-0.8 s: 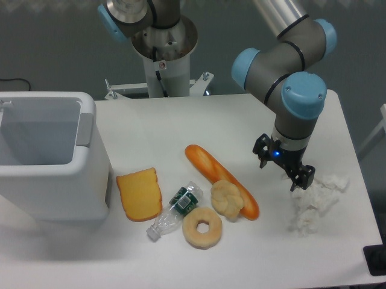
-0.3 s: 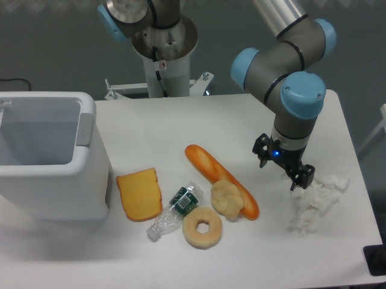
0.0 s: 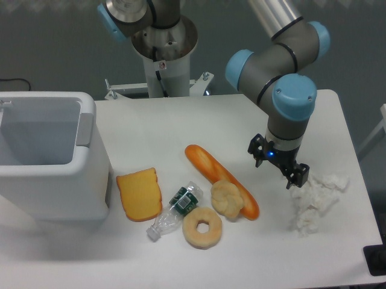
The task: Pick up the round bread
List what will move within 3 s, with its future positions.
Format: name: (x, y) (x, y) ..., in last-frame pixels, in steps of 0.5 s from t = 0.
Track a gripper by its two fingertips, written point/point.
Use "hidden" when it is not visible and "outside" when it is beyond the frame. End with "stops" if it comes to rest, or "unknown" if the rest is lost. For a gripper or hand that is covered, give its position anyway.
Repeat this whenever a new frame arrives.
gripper: (292, 185)/(264, 165) (272, 194)/(246, 174) (263, 202)/(236, 182) (256, 208)/(227, 191) (255, 207)/(224, 196) (243, 205)/(233, 201) (240, 203)/(240, 203)

